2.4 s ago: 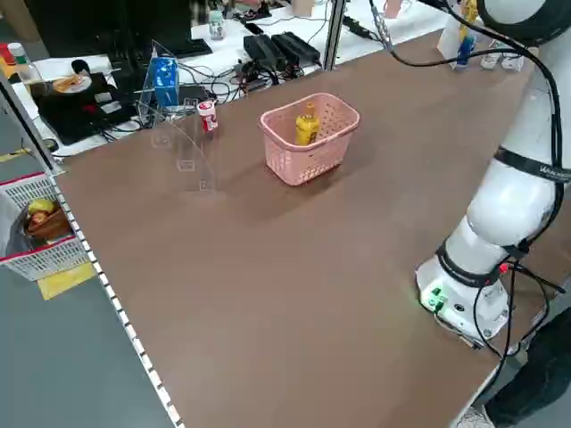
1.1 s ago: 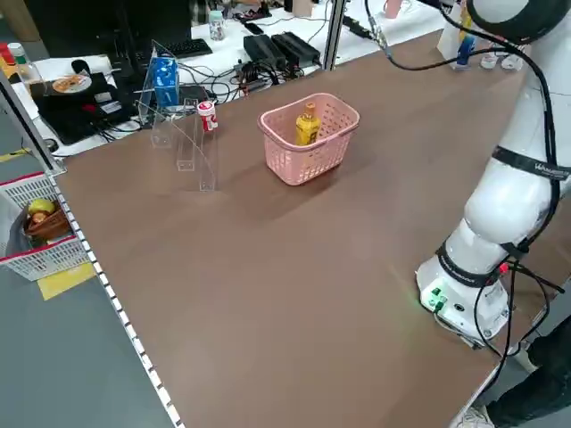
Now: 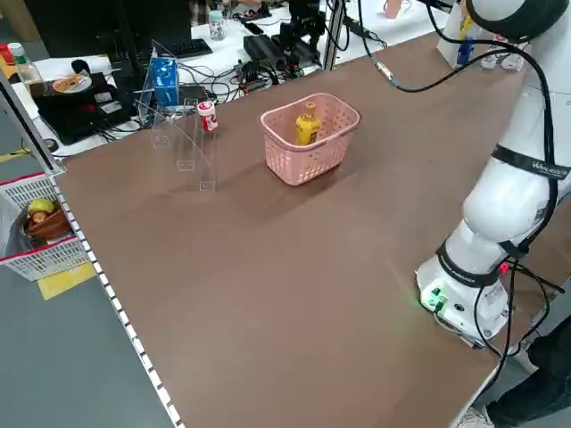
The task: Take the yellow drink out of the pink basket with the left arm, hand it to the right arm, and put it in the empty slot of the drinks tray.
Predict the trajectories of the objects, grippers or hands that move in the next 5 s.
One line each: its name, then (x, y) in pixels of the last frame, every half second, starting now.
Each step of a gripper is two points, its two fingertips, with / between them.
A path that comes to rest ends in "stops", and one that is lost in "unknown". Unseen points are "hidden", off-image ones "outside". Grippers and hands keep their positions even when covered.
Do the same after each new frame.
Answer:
left gripper: (291, 58)/(311, 52) (291, 85)/(312, 76) (295, 92)/(316, 82) (299, 99)/(319, 87) (300, 105)/(319, 93) (301, 111)/(319, 99) (303, 113)/(319, 102) (305, 115)/(318, 105) stops

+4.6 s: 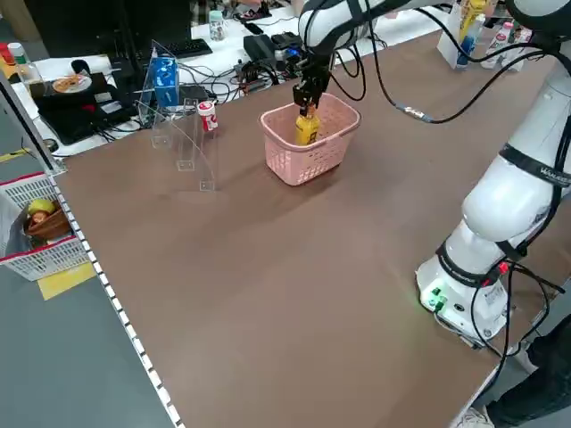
yellow drink bottle: (306, 137) (306, 137) (306, 135) (305, 123) (305, 106) (308, 71) (330, 49) (354, 36) (380, 41) (407, 45) (410, 57)
left gripper: (303, 115)/(316, 107) (304, 114)/(314, 107) (305, 111)/(313, 104) (304, 98)/(312, 91) (303, 79)/(311, 73) (308, 38)/(317, 32) outside outside outside (413, 15)/(420, 10) (417, 30)/(424, 25)

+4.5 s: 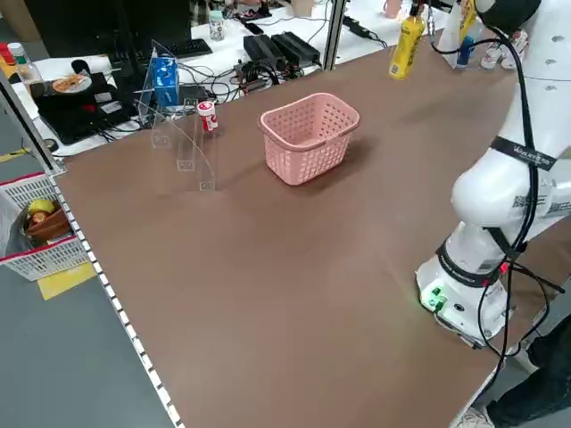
yellow drink bottle: (407, 45) (410, 57) (413, 70) (416, 83) (414, 85) (412, 88) stops
left gripper: (413, 15)/(420, 10) (417, 30)/(424, 25) (421, 45)/(427, 40) (425, 60)/(431, 54) (423, 62)/(430, 56) (422, 64)/(428, 59) (419, 59)/(426, 52) (412, 42)/(421, 33) outside outside outside

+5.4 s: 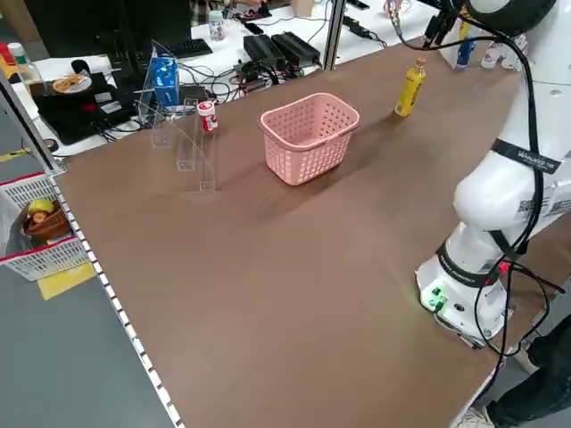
yellow drink bottle: (410, 89) (410, 89) (410, 89) (410, 89) (410, 89) (410, 89) (410, 89) (410, 89) (426, 69) (442, 48) (451, 36)
right gripper: (425, 47)/(436, 44) (420, 57)/(432, 53) (417, 63)/(429, 58) (415, 66)/(427, 61) (414, 69)/(425, 64) (414, 69)/(424, 64) (415, 69)/(424, 63) (416, 69)/(424, 62) (432, 47)/(440, 41) (449, 25)/(457, 20) (459, 12)/(467, 7)

